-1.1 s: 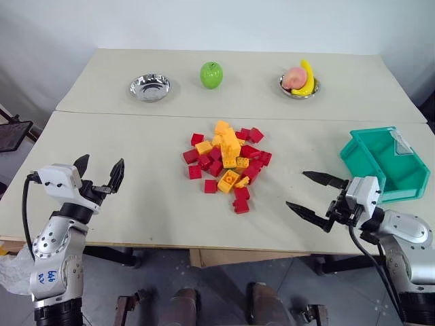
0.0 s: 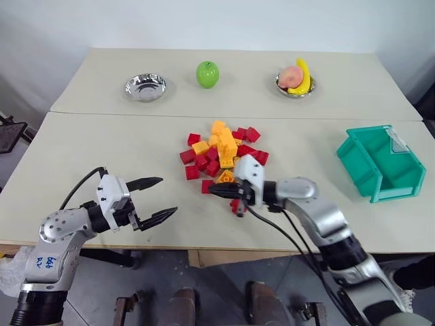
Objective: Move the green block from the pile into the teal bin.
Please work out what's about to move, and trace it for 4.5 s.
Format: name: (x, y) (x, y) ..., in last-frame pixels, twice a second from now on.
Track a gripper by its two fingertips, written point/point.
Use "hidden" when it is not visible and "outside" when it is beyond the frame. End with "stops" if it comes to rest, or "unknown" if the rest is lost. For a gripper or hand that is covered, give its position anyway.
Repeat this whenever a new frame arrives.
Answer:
green block: hidden (223, 159) (220, 159) (226, 158) (225, 158) (225, 158) (230, 152) (289, 132) (408, 135) hidden
yellow shaped block: (227, 143) (238, 129) (287, 125) (304, 134) (304, 134) (303, 134) (300, 133) hidden (299, 133) (299, 133)
yellow square block: (239, 162) (235, 167) (231, 165) (230, 175) (229, 175) (229, 175) (229, 174) (234, 171) stops
yellow rectangular block: (226, 180) (223, 182) (218, 183) (217, 188) stops
yellow hollow square block: hidden (236, 183) (231, 186) (226, 204) stops
red square block: (207, 187) (205, 187) (200, 188) (200, 189) stops
left gripper: (163, 179)/(178, 207) (159, 181)/(176, 206) (162, 178)/(181, 204) (159, 177)/(177, 203) (154, 176)/(171, 203) (160, 177)/(178, 205) (166, 177)/(184, 205) (185, 170)/(201, 200) (198, 164)/(214, 194) (171, 160)/(190, 185)
right gripper: (208, 187)/(208, 190) (221, 145)/(222, 149) (249, 148)/(249, 151) (284, 163)/(281, 172) (289, 157)/(274, 182) (235, 146)/(222, 168) (234, 145)/(225, 160) (295, 126)/(281, 139) (403, 132)/(385, 143) (355, 133)/(330, 157)

